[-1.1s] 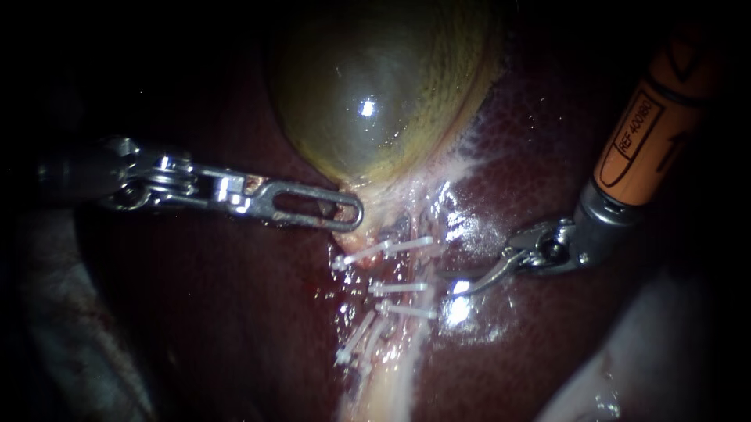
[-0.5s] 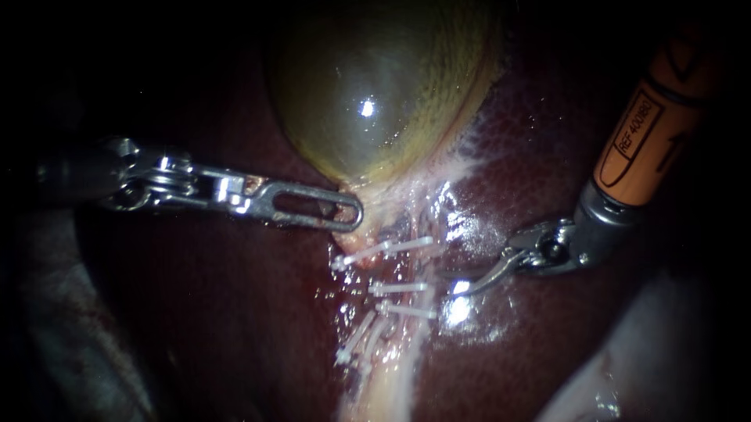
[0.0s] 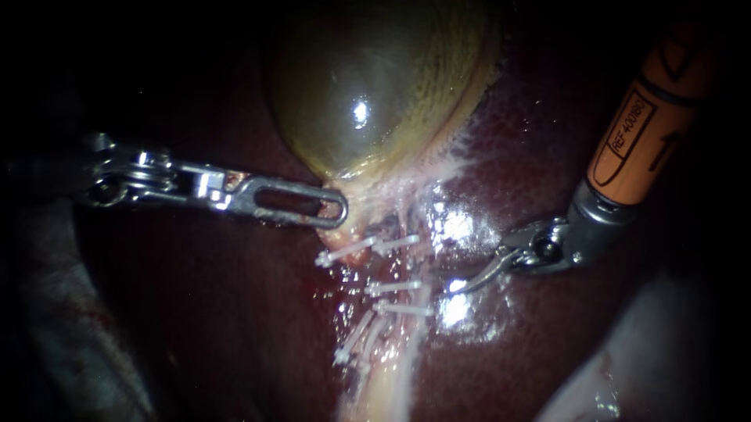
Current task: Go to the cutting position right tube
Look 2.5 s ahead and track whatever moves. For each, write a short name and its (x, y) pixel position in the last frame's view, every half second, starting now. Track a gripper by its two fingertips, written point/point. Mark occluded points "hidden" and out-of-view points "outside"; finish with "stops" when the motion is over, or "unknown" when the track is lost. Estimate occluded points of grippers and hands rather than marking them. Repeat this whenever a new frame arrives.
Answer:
left gripper: (347, 210)/(343, 216) (336, 209)/(331, 215) (334, 215)/(330, 220) stops
right gripper: (438, 297)/(432, 277) (429, 293)/(423, 270) (413, 292)/(408, 268) (394, 292)/(390, 269) (382, 293)/(381, 270) (370, 294)/(371, 270)

